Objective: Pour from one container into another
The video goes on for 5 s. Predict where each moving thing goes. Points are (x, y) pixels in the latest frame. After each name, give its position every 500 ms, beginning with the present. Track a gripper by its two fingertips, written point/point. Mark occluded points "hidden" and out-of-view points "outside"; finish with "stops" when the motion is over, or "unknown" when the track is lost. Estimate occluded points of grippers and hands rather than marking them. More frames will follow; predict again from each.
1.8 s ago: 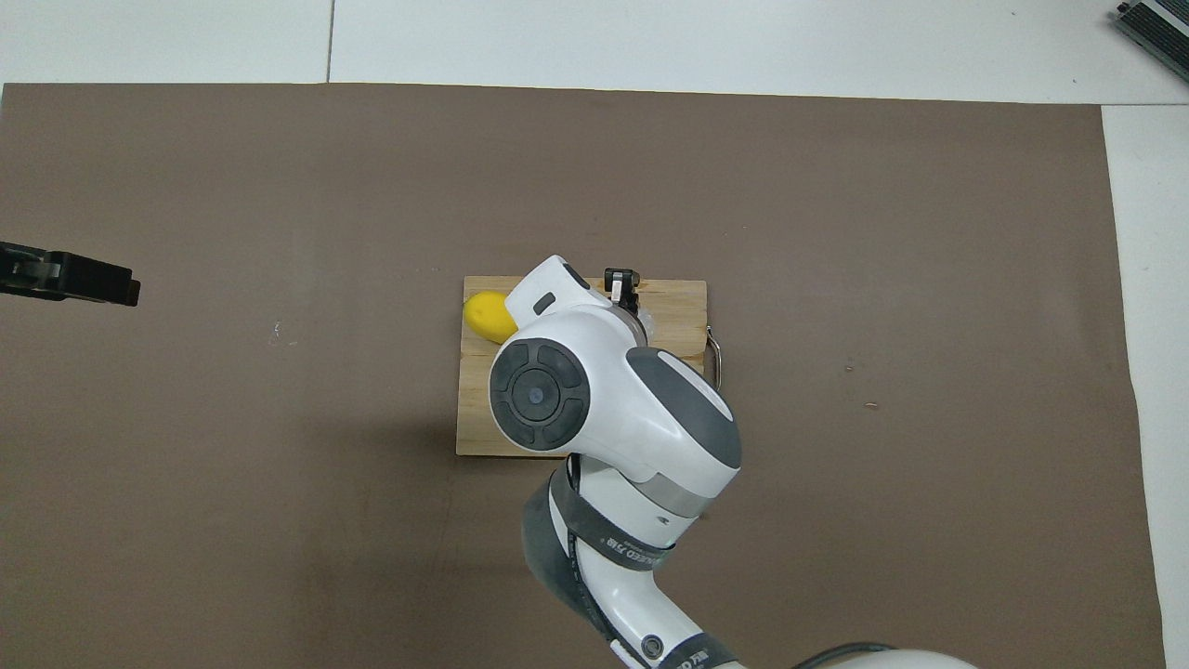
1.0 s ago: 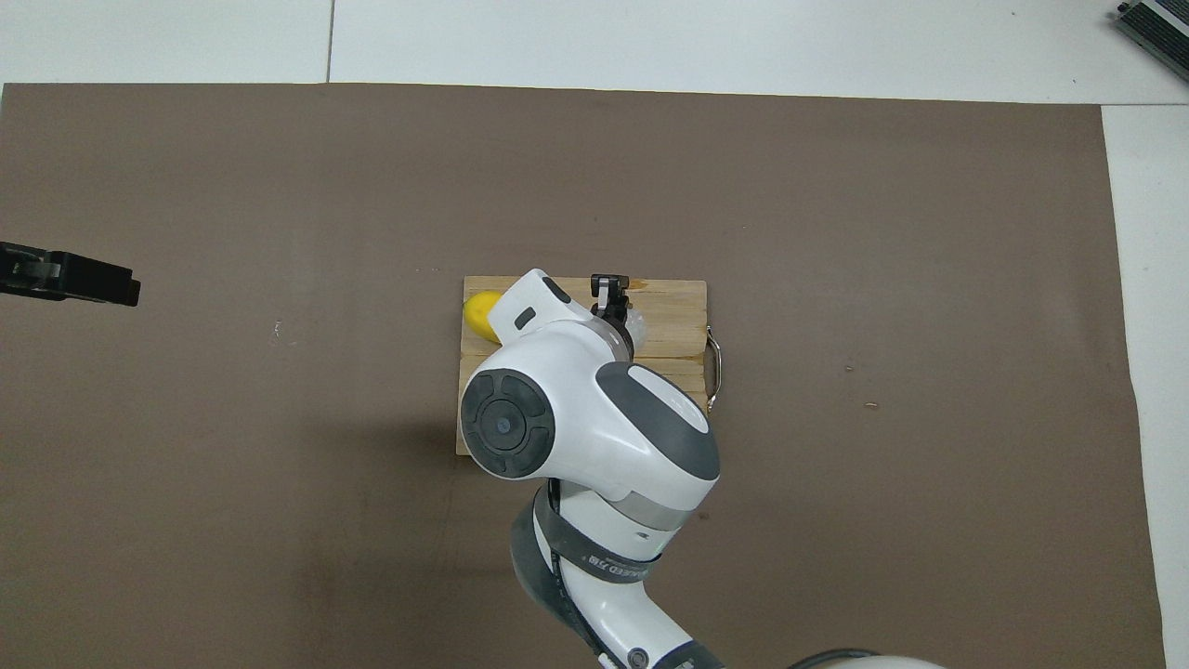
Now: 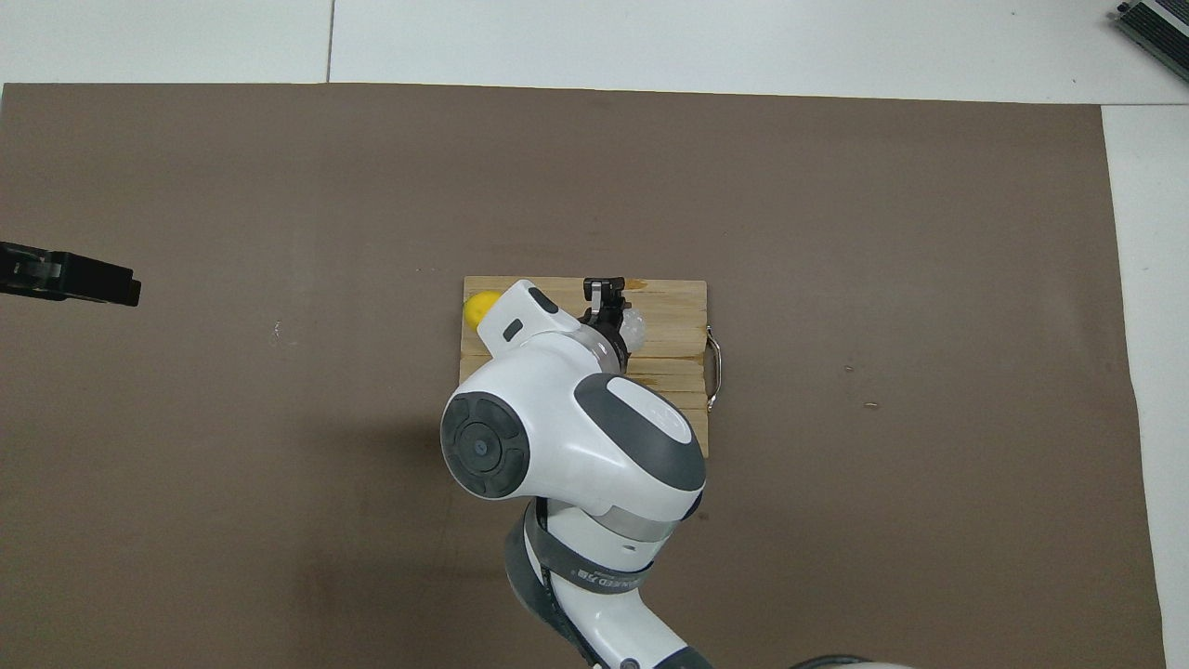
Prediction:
small clear cup: (622, 331) (622, 331) (624, 329) (624, 330) (625, 331) (626, 331) hidden hidden (699, 292) (753, 286) (805, 303)
robot's right gripper: (624, 303)/(624, 345) (624, 302)/(625, 345) (625, 300)/(626, 343) (626, 301)/(627, 343) (624, 307)/(623, 349) (633, 302)/(628, 344) (650, 293)/(641, 336) (682, 285)/(670, 329) (716, 279)/(704, 321) (761, 274)/(753, 316) (797, 291)/(792, 331)

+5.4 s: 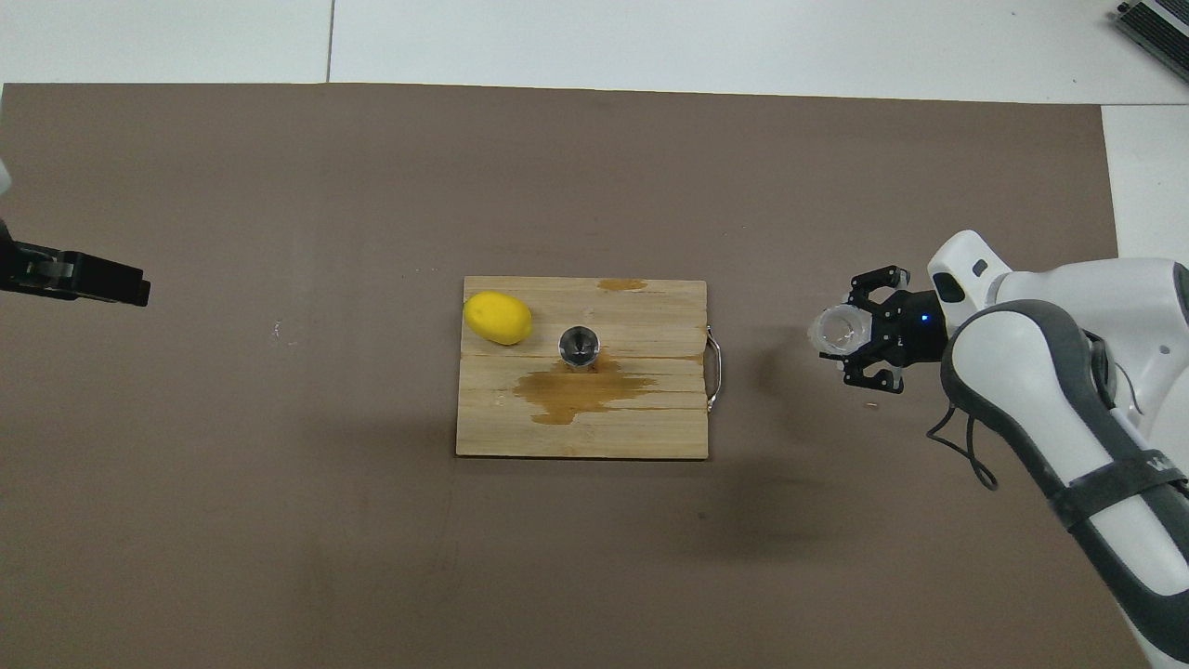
small clear cup: (838, 331) (845, 355) (860, 368) (855, 373) stops
robot's right gripper: (825, 315)/(822, 354) (829, 337)/(826, 375) (845, 349)/(842, 386) (840, 355)/(838, 392) (840, 360)/(838, 397) (846, 346)/(843, 409) (854, 334)/(849, 399) (858, 329)/(852, 395) (848, 326)/(839, 393) (882, 305)/(869, 375) (948, 256)/(917, 329)

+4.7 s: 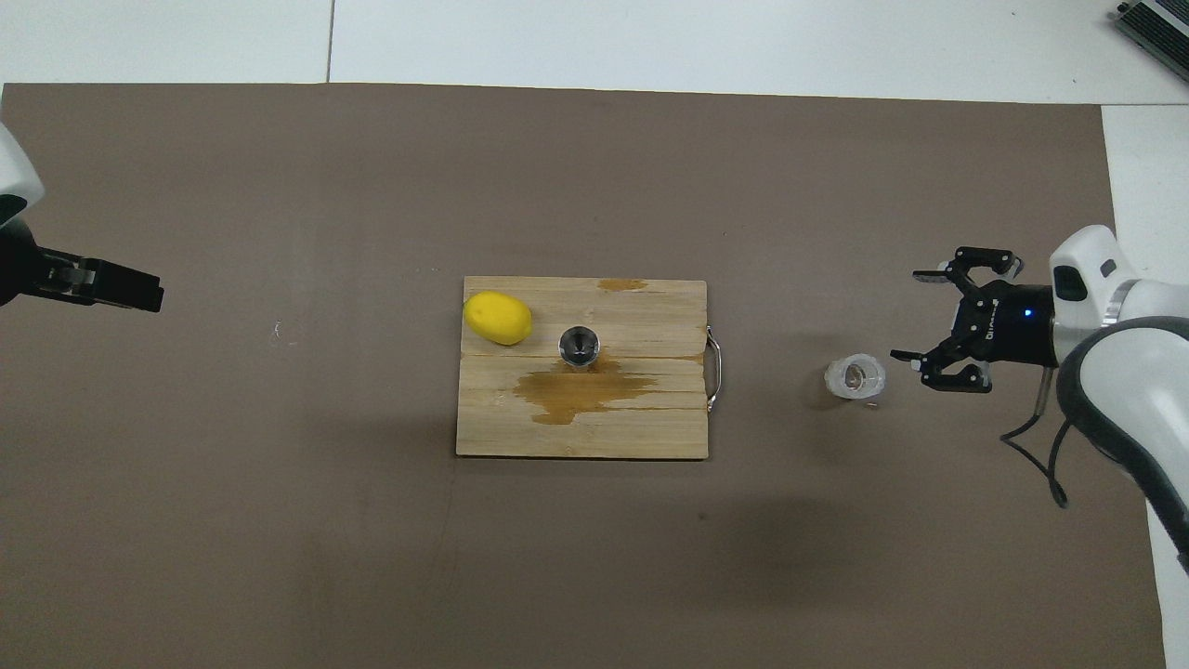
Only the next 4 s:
robot's left gripper: (148, 298)/(44, 284) (142, 292)/(36, 276) (130, 288)/(24, 271) (129, 281)/(21, 263) (126, 277)/(16, 261) (126, 278)/(16, 266) (133, 280)/(24, 266) stops
robot's right gripper: (912, 280)/(893, 353) (973, 258)/(934, 328) (1017, 238)/(949, 288) (1070, 252)/(976, 266) (1080, 300)/(978, 285) (1089, 312)/(986, 294) (1080, 323)/(979, 306) (1073, 323)/(973, 313) (1073, 323)/(973, 314)

